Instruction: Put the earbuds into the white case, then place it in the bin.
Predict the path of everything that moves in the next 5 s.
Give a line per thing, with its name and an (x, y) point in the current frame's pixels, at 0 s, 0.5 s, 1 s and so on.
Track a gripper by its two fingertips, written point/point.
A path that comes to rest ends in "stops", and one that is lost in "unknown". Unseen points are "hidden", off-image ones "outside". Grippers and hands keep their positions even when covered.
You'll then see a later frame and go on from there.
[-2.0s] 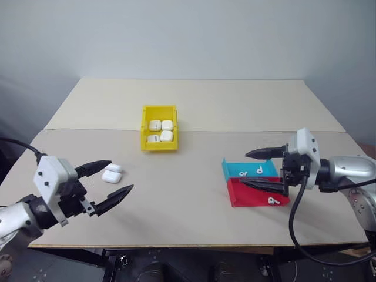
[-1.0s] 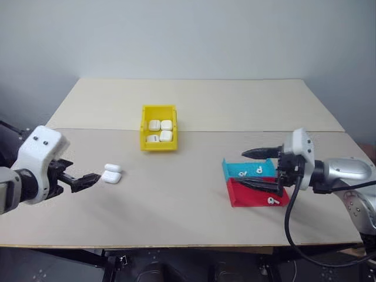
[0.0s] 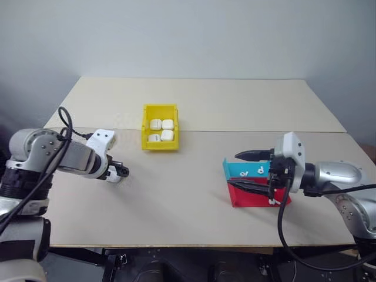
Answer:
white earbud case: (112, 173) (112, 173) (112, 173) (112, 173) (112, 141) (157, 112) (188, 135) (197, 145) (196, 153) (195, 155) (194, 156)
left gripper: (103, 167)/(128, 173) (104, 169)/(127, 174) (104, 171)/(126, 175) (104, 174)/(125, 177) (104, 144)/(126, 146) (157, 110)/(170, 125) (188, 129)/(197, 154) (198, 138)/(206, 164) (197, 147)/(207, 172) (196, 149)/(206, 173) (194, 150)/(205, 174)
right gripper: (234, 156)/(227, 181) (235, 156)/(228, 181) (236, 157)/(229, 182) (237, 157)/(230, 182) (239, 153)/(231, 178) (240, 150)/(230, 175) (234, 152)/(229, 183) (261, 173)/(264, 196) (272, 185)/(273, 205) (271, 190)/(271, 204) (267, 192)/(267, 199)

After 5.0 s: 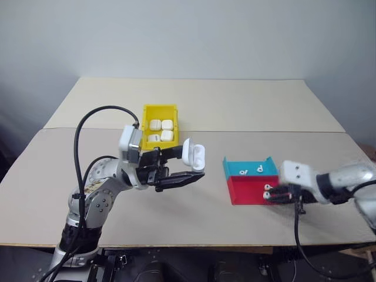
white earbud case: (194, 156) (201, 146) (201, 144) (200, 145) (200, 146) (197, 147) (193, 148) (191, 153) (192, 154) stops
white earbud: (268, 196) (224, 110) (212, 129) (206, 132) (204, 133) (204, 158) (204, 191) (204, 216) (205, 217) stops
left gripper: (194, 150)/(205, 174) (201, 141)/(211, 165) (202, 140)/(211, 163) (201, 140)/(210, 163) (201, 141)/(210, 164) (198, 142)/(207, 165) (194, 143)/(203, 166) (192, 147)/(201, 170) (193, 148)/(203, 172) stops
right gripper: (267, 192)/(267, 199) (224, 107)/(217, 115) (211, 126)/(206, 133) (206, 129)/(200, 137) (204, 129)/(199, 137) (223, 139)/(219, 153) (247, 150)/(244, 172) (267, 170)/(266, 196) (266, 175)/(266, 195) (266, 179)/(265, 195) (267, 182)/(266, 195)

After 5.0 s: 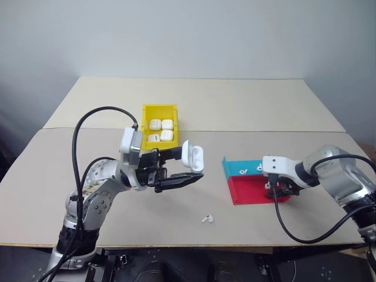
white earbud case: (193, 157) (191, 156) (194, 152) (199, 146) (203, 141) (200, 141) (197, 142) (194, 145) (188, 147) (183, 147) (182, 147)
white earbud: (269, 186) (263, 184) (244, 156) (223, 138) (207, 123) (204, 129) (202, 134) (199, 140) (192, 142) (187, 142) (186, 141)
left gripper: (194, 151)/(204, 175) (192, 151)/(203, 175) (195, 148)/(205, 171) (200, 142)/(210, 164) (203, 138)/(213, 159) (200, 139)/(210, 159) (197, 139)/(206, 160) (194, 141)/(204, 162) (188, 143)/(198, 165) (185, 143)/(194, 164) (183, 143)/(193, 163)
right gripper: (267, 182)/(266, 195) (262, 181)/(261, 188) (243, 154)/(240, 159) (223, 135)/(219, 139) (206, 119)/(201, 124) (220, 123)/(216, 134) (233, 127)/(230, 144) (241, 140)/(243, 160) (239, 152)/(244, 167) (237, 159)/(243, 171) (236, 164)/(243, 172)

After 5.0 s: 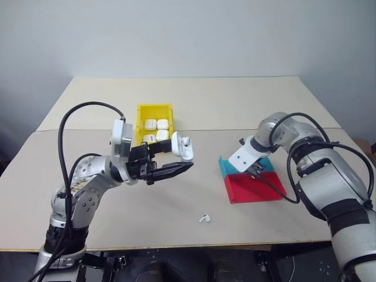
white earbud case: (182, 147) (182, 147) (185, 149) (185, 149) (185, 149) (185, 150) (184, 151) (184, 150) (186, 143) (196, 137) (197, 138)
white earbud: (186, 141) (186, 141) (189, 143) (189, 144) (189, 144) (189, 145) (188, 145) (187, 145) (190, 138) (201, 132) (201, 133)
white earbud: hidden hidden (256, 166) hidden hidden hidden hidden (248, 162) (242, 112) (213, 122) (206, 132)
left gripper: (183, 143)/(193, 163) (183, 143)/(193, 163) (186, 145)/(196, 166) (186, 145)/(196, 167) (186, 146)/(196, 167) (186, 146)/(196, 167) (185, 147)/(195, 168) (185, 147)/(195, 168) (187, 140)/(196, 160) (197, 133)/(206, 154) (198, 134)/(207, 155)
right gripper: (236, 164)/(243, 172) (240, 163)/(243, 170) (253, 152)/(256, 163) (253, 155)/(257, 165) (253, 159)/(257, 167) (252, 162)/(257, 170) (252, 163)/(256, 169) (248, 159)/(248, 165) (244, 106)/(241, 112) (215, 115)/(211, 120) (208, 125)/(204, 132)

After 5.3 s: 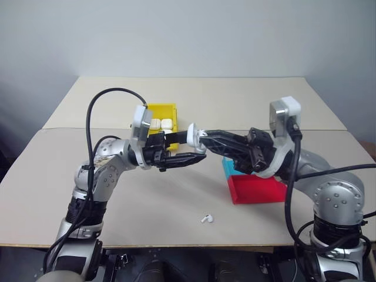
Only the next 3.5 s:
white earbud case: (197, 139) (196, 138) (195, 138) (205, 142) (209, 145) (174, 118) (155, 107) (162, 121)
white earbud: (201, 137) (200, 141) (200, 143) (210, 145) hidden hidden hidden hidden
left gripper: (198, 135)/(207, 156) (198, 135)/(206, 156) (196, 135)/(205, 155) (206, 137)/(215, 155) (208, 139)/(217, 157) (169, 118)/(182, 125) (142, 105)/(161, 104) (137, 107)/(163, 106)
right gripper: (203, 132)/(199, 139) (202, 135)/(198, 147) (211, 138)/(208, 150) (196, 136)/(194, 144) (200, 137)/(198, 141) (215, 130)/(214, 133) (222, 126)/(221, 129) (225, 128)/(224, 130)

